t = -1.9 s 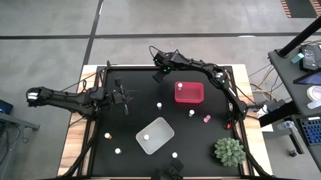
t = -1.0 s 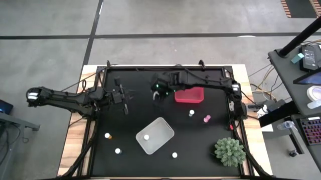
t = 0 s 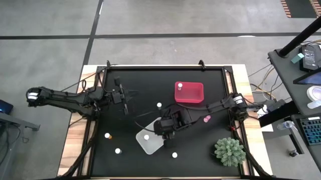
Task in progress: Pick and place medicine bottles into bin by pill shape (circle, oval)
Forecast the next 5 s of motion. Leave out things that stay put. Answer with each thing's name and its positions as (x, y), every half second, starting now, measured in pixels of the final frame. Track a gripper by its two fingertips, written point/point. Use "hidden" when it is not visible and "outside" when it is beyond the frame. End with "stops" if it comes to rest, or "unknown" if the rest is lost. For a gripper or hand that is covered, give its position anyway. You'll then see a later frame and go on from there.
right gripper: (160, 129)/(162, 134) (162, 130)/(164, 135) (163, 131)/(165, 136) (163, 130)/(165, 136) (163, 128)/(167, 136) (168, 121)/(171, 131) (172, 115)/(175, 125) (185, 104)/(186, 116) (188, 103)/(189, 114) (189, 105)/(191, 115) (190, 108)/(192, 116)

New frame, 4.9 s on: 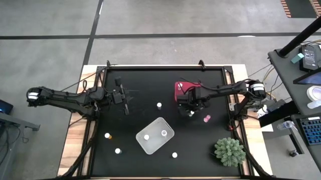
white-capped medicine bottle: (191, 113) (191, 113) (191, 113) hidden hidden hidden hidden hidden hidden (195, 87) (195, 87)
right gripper: (190, 107)/(192, 116) (190, 109)/(192, 116) (190, 110)/(192, 115) (190, 107)/(191, 111) (191, 91)/(191, 95) (193, 83)/(192, 87) (196, 84)/(194, 88) (196, 84)/(194, 89) (196, 85)/(194, 90) (196, 83)/(193, 90) (196, 79)/(192, 89)

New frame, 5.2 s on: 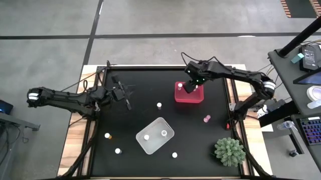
left gripper: (133, 91)/(134, 93) (133, 89)/(133, 91) (145, 89)/(146, 91) (156, 89)/(156, 91) (160, 92)/(161, 96) (161, 95)/(161, 102) (161, 99)/(161, 109) (161, 100)/(161, 109) (160, 101)/(160, 109) stops
right gripper: (195, 78)/(191, 88) (184, 87)/(183, 95) (185, 94)/(184, 101) (196, 95)/(196, 100) (203, 94)/(203, 99) (207, 93)/(207, 98) (211, 93)/(211, 96) stops

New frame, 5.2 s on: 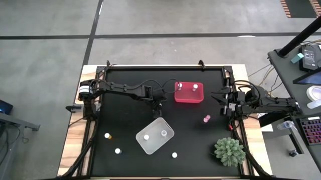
white-capped medicine bottle: (160, 106) (161, 103) (162, 107) (163, 120) hidden hidden hidden hidden hidden hidden hidden
left gripper: (160, 103)/(160, 107) (161, 101)/(161, 105) (162, 104)/(162, 109) (164, 118)/(162, 122) (161, 125)/(159, 129) (159, 127)/(157, 131) (159, 124)/(158, 128) stops

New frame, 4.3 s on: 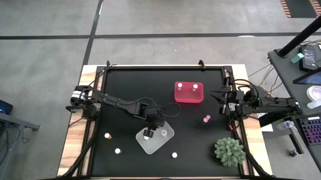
left gripper: (160, 123)/(158, 127) (160, 122)/(158, 128) (160, 121)/(158, 129) (157, 117)/(154, 127) (154, 112)/(150, 123) stops
right gripper: (210, 91)/(210, 95) (210, 91)/(210, 95) (210, 91)/(210, 95) (207, 92)/(207, 96) (205, 92)/(205, 96) (200, 100)/(201, 104) (204, 106)/(206, 114) (205, 109)/(207, 117) (205, 111)/(208, 119) (205, 113)/(208, 120) (206, 115)/(208, 120)

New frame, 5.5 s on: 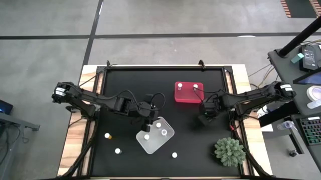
pink medicine bottle: hidden (185, 107) (186, 107) (186, 107) (186, 107) (186, 107) (186, 107) (183, 102) (179, 96) hidden (185, 91)
left gripper: (153, 111)/(150, 122) (162, 108)/(159, 120) (170, 105)/(168, 118) (174, 102)/(172, 115) (177, 102)/(176, 113) (180, 102)/(179, 111) (183, 103)/(182, 110) (181, 99)/(181, 105) (178, 93)/(178, 98) (180, 89)/(181, 94) (184, 88)/(185, 93)
right gripper: (205, 114)/(207, 118) (190, 106)/(191, 111) (187, 104)/(188, 109) (188, 104)/(189, 109) (188, 104)/(189, 109) (188, 104)/(189, 109) (188, 104)/(189, 109) (189, 98)/(190, 106) (191, 91)/(191, 102) (199, 93)/(199, 102) (206, 92)/(206, 101)

